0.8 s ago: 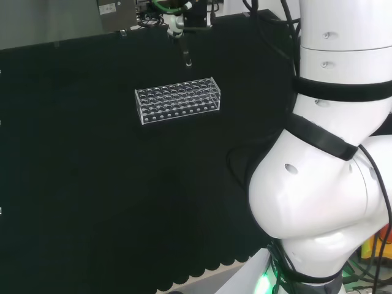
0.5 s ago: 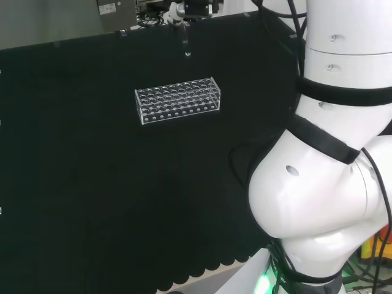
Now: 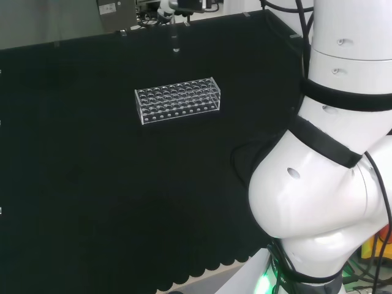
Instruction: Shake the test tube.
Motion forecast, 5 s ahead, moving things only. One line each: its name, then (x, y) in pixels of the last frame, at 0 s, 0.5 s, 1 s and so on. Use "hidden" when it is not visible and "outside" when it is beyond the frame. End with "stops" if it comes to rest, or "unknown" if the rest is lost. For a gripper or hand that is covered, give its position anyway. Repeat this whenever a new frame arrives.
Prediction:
clear glass test tube: (174, 34) (160, 35) (174, 35) (229, 31) (239, 31) (199, 36) (168, 36) (192, 38) (235, 31) (231, 31) (208, 32)
robot's hand: (167, 16) (136, 17) (163, 19) (225, 16) (237, 14) (191, 20) (157, 18) (180, 22) (227, 17) (241, 9) (200, 18)

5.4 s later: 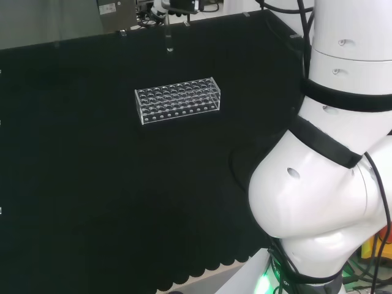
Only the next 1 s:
clear glass test tube: (168, 33) (180, 34) (223, 33)
robot's hand: (161, 16) (168, 17) (214, 18)

